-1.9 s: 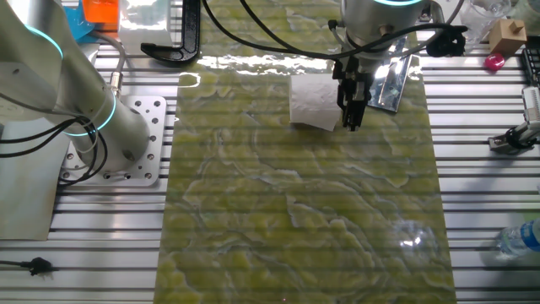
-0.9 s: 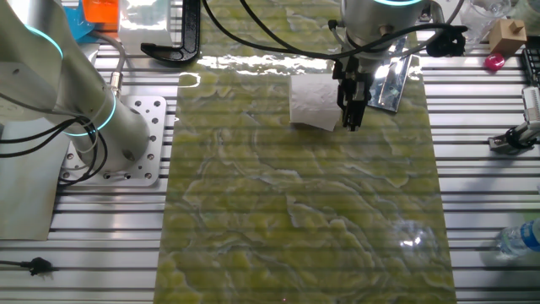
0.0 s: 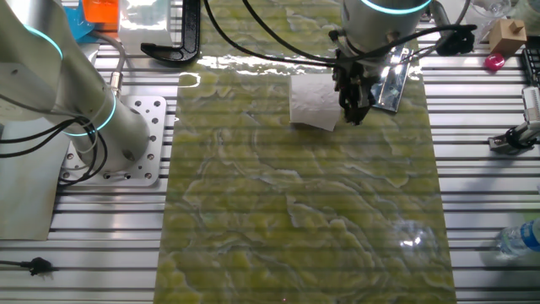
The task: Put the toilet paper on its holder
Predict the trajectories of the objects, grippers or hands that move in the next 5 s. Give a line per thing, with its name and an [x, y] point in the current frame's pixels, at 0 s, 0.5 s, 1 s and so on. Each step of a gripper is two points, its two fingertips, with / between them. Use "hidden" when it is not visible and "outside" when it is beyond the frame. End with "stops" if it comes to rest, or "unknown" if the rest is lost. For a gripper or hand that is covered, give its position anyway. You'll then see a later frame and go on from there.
gripper: [340, 92]/[348, 119] [339, 92]/[349, 118] [339, 92]/[349, 118] [339, 92]/[349, 118] [339, 92]/[349, 118] [339, 92]/[349, 118] [339, 92]/[349, 118] [339, 92]/[349, 118] [340, 97]/[347, 115] [342, 103]/[345, 109] [343, 106]/[343, 106]

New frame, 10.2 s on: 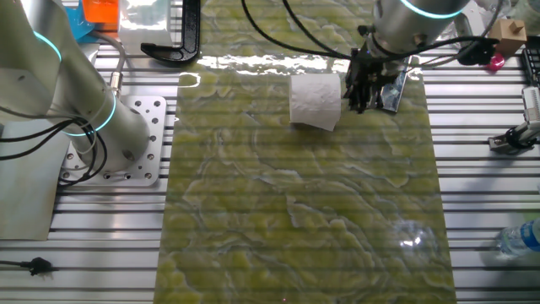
gripper: [349, 100]/[350, 108] [348, 92]/[350, 114] [349, 89]/[351, 114] [349, 90]/[350, 115] [348, 90]/[349, 115] [348, 96]/[349, 110] [350, 98]/[350, 107] [347, 99]/[348, 107] [348, 94]/[351, 111] [349, 90]/[351, 115] [351, 80]/[355, 121]

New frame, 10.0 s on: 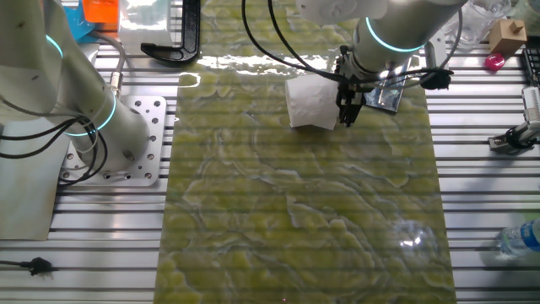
gripper: [338, 78]/[341, 119] [339, 79]/[343, 119] [337, 79]/[344, 119] [338, 79]/[344, 119] [336, 81]/[344, 122] [336, 81]/[344, 122] [338, 78]/[346, 120] [341, 74]/[348, 116] [343, 70]/[351, 114] stops

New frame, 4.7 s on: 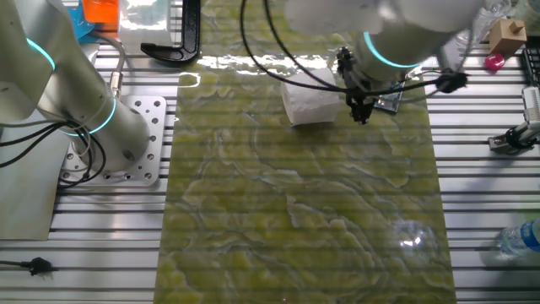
gripper: [342, 71]/[354, 114] [342, 71]/[353, 114] [340, 72]/[351, 116] [339, 74]/[351, 117] [340, 73]/[350, 117] [340, 73]/[349, 117] [335, 71]/[345, 115] [315, 71]/[325, 115] [305, 69]/[315, 111] [303, 70]/[314, 112] [307, 74]/[317, 115]

